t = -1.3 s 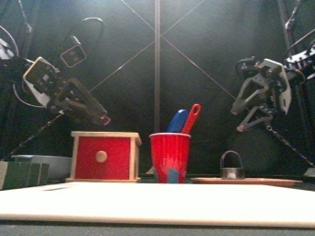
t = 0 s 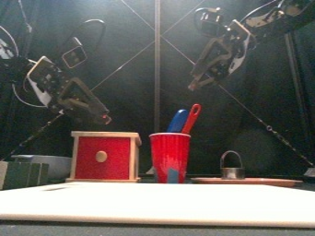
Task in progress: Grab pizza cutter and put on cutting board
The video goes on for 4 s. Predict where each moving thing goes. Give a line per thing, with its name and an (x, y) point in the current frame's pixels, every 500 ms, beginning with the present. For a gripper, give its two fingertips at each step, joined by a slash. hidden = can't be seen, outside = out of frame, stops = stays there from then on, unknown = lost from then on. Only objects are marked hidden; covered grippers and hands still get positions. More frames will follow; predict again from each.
pizza cutter with blue handle and red wheel: (172, 145) (172, 145) (171, 145) (170, 142) (167, 115) (172, 80) (183, 95) (170, 134) (165, 158)
right gripper: (192, 74)/(191, 89) (172, 107)/(174, 112) (170, 121)/(174, 124) (169, 120)/(172, 121) (170, 90)/(173, 92) (183, 52)/(185, 55) (199, 64)/(201, 68) (191, 104)/(195, 107) (194, 141)/(198, 143)

